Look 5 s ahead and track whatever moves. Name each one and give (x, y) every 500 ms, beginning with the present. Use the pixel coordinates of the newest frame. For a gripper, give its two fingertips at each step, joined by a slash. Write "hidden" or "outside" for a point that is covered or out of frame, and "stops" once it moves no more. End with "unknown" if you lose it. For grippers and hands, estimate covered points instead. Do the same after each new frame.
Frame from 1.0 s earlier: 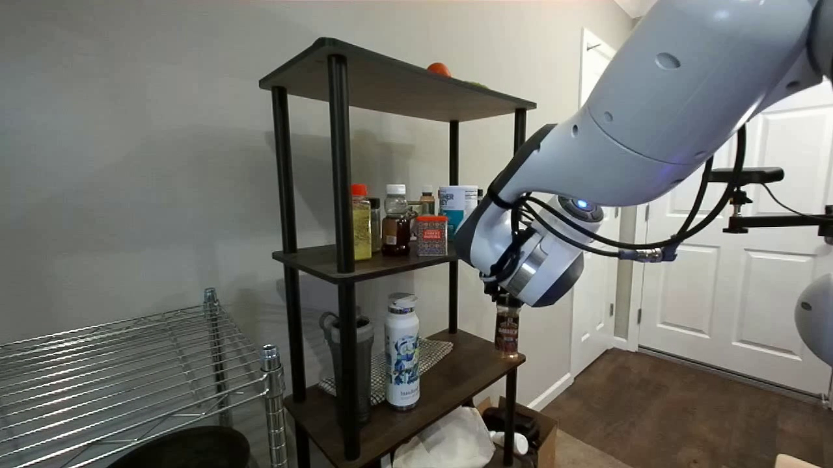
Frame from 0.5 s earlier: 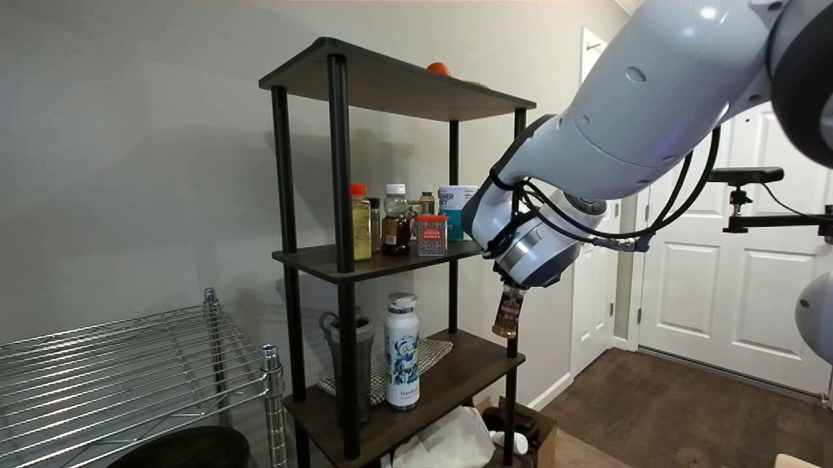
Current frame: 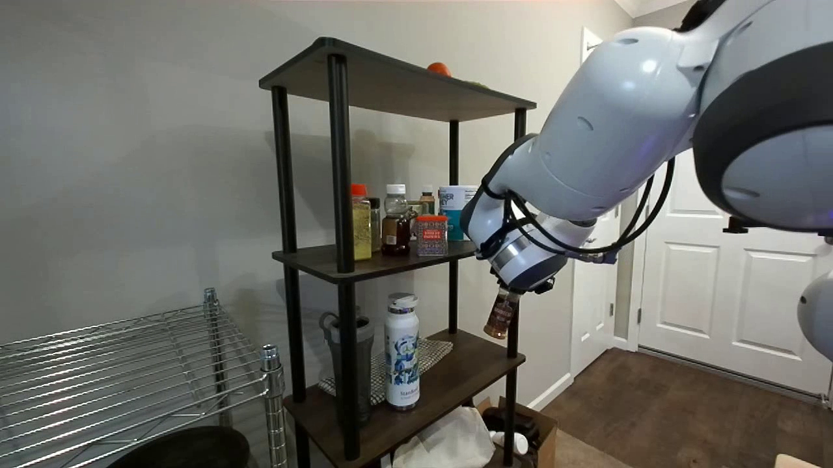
brown spice jar with black lid: (502, 313) (512, 299) (523, 283) (535, 258) (537, 233) (530, 214) (515, 209) (505, 212) stops
gripper: (500, 281)/(521, 291) (506, 269)/(526, 278) (523, 254)/(544, 263) (532, 227)/(554, 234) (533, 204)/(556, 209) (520, 184)/(543, 186) (500, 178)/(521, 180) (493, 189)/(514, 191) (492, 190)/(513, 191) (489, 190)/(510, 191) (482, 193)/(513, 195)

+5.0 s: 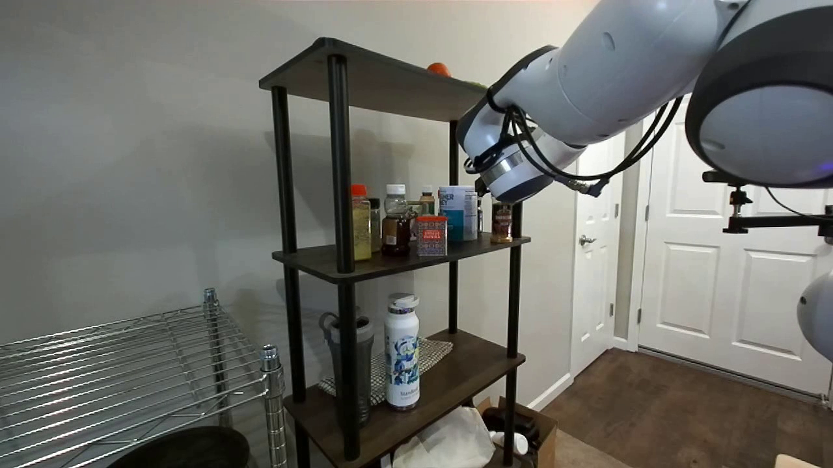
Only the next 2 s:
gripper: (482, 193)/(513, 195) (484, 191)/(516, 193) (493, 167)/(526, 169) (501, 170)/(536, 173) (516, 179)/(555, 184)

